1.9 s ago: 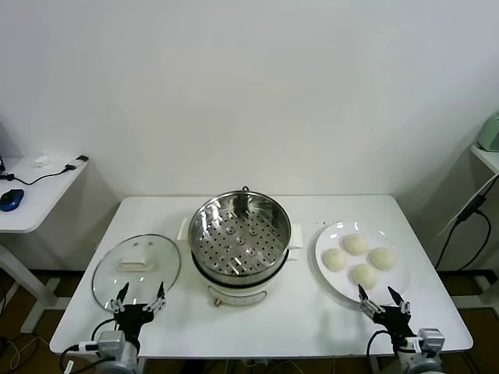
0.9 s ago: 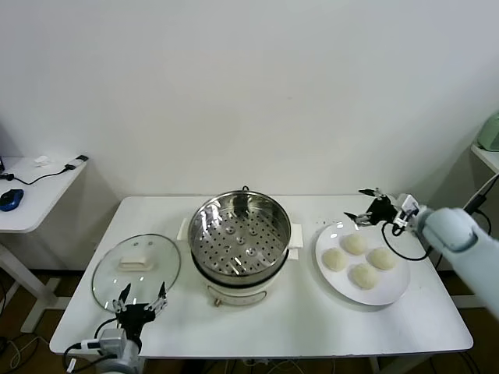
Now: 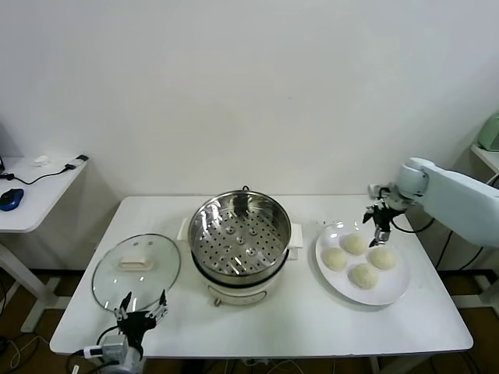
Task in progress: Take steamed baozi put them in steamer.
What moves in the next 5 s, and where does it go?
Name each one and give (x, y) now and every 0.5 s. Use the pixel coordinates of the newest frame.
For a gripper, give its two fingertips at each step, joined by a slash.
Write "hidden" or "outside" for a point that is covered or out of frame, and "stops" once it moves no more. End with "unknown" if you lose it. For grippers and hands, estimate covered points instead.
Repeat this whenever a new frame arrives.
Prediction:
white baozi: (355, 244) (355, 244) (353, 243) (349, 215) (285, 190) (257, 211) (245, 220) stops
robot's right gripper: (366, 226)/(372, 250) (357, 231)/(363, 254) (357, 236)/(360, 252) (340, 196)/(346, 211) (268, 196)/(285, 208) (247, 213)/(265, 218) (236, 217)/(257, 222) (240, 203)/(268, 212) (336, 188)/(356, 213) (358, 235)/(366, 262) (343, 244)/(347, 269)

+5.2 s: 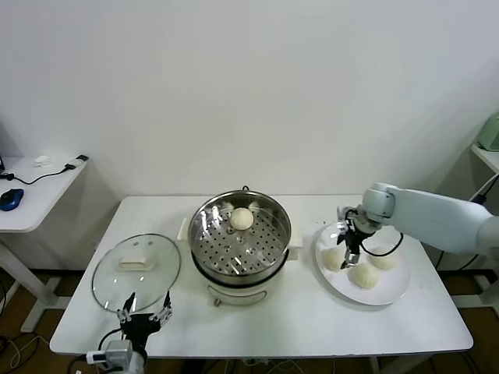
white baozi: (334, 259) (334, 259) (337, 229) (283, 206) (243, 214) (225, 228) (214, 237) stops
robot's left gripper: (133, 293)/(166, 291) (133, 293)/(166, 291) (133, 290)/(167, 289) (136, 285)/(170, 285) (137, 284)/(171, 283) (139, 285)/(173, 285) (141, 283)/(175, 283) (139, 280)/(173, 280) (137, 285)/(170, 284) stops
robot's right gripper: (339, 245)/(342, 269) (338, 249)/(341, 268) (336, 211)/(340, 231) (272, 189)/(276, 211) (231, 215)/(234, 235) (218, 225)/(220, 247) (239, 204)/(245, 229) (347, 209)/(358, 236) (371, 247)/(380, 274) (366, 261)/(372, 288) (367, 267)/(372, 285)

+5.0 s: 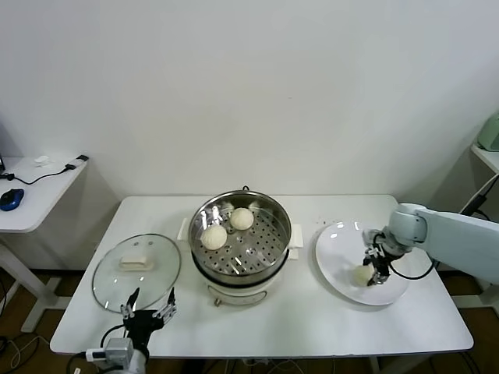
white baozi: (364, 275) (342, 222) (307, 228) (269, 247) (238, 263) stops
white baozi: hidden (383, 259) (383, 259) (383, 259) (383, 259) (383, 259) (383, 259) (383, 259) (383, 259) (381, 254) (366, 232)
robot's left gripper: (137, 288)/(171, 287) (139, 285)/(173, 285) (139, 283)/(173, 283) (136, 285)/(170, 284) (135, 285)/(169, 284) (136, 284)/(170, 283) (137, 284)/(172, 283) (137, 293)/(171, 292) (139, 299)/(173, 298) stops
robot's right gripper: (367, 267)/(372, 285) (342, 215)/(349, 232) (260, 208)/(278, 221) (235, 254)/(256, 257) (226, 263)/(255, 264) (254, 224)/(285, 236) (363, 201)/(381, 228) (392, 234)/(402, 261) (390, 245)/(397, 270) (384, 250)/(389, 269) (371, 221)/(376, 240)

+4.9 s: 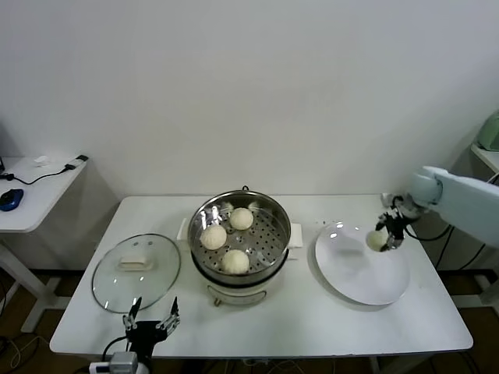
white baozi: (378, 240) (319, 200) (276, 220) (262, 232) (262, 237) stops
robot's left gripper: (139, 298)/(174, 297) (142, 289)/(176, 290) (140, 286)/(174, 286) (139, 286)/(173, 285) (137, 285)/(172, 285) (137, 283)/(172, 283) (133, 270)/(167, 269) (130, 260)/(165, 261) (120, 257)/(156, 261) (110, 255)/(138, 267) (121, 261)/(134, 276)
robot's right gripper: (378, 231)/(383, 250) (318, 192)/(323, 214) (270, 213)/(274, 235) (266, 224)/(270, 245) (264, 226)/(269, 251) (263, 200)/(265, 228) (296, 133)/(279, 156) (339, 151)/(314, 165) (378, 230)/(351, 233) (385, 272)/(357, 271) (384, 276)/(355, 275)

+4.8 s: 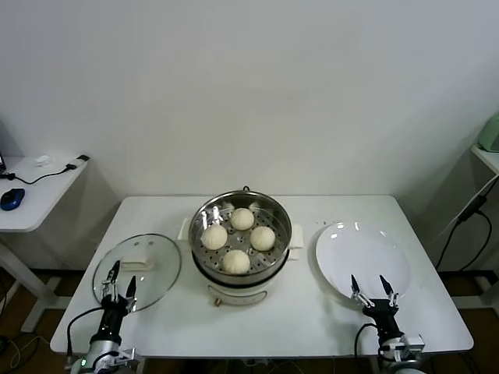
glass lid with white handle: (136, 273) (136, 273) (136, 273) (134, 272) (130, 269) (123, 255) (136, 228) (195, 224) (233, 226) (239, 230) (241, 232)
robot's left gripper: (117, 261)/(134, 276) (123, 258)/(133, 273) (123, 246)/(130, 262) (125, 247)/(129, 255) (128, 253)/(129, 255) (108, 239)/(109, 240) (111, 201)/(113, 203) (182, 196)/(183, 198) (229, 198)/(230, 200) (235, 205)/(235, 207) (231, 207)/(232, 209)

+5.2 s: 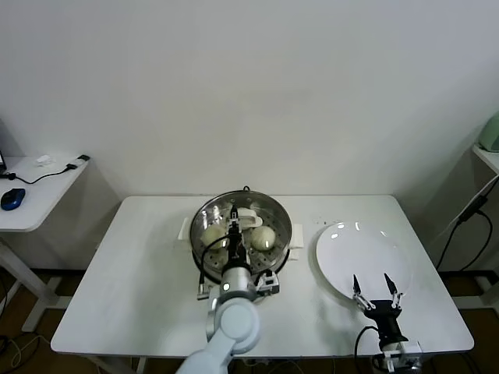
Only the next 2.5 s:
robot's left gripper: (231, 206)/(232, 212) (228, 202)/(237, 221) (174, 211)/(204, 227) (134, 234)/(167, 238) (122, 261)/(154, 261) unknown

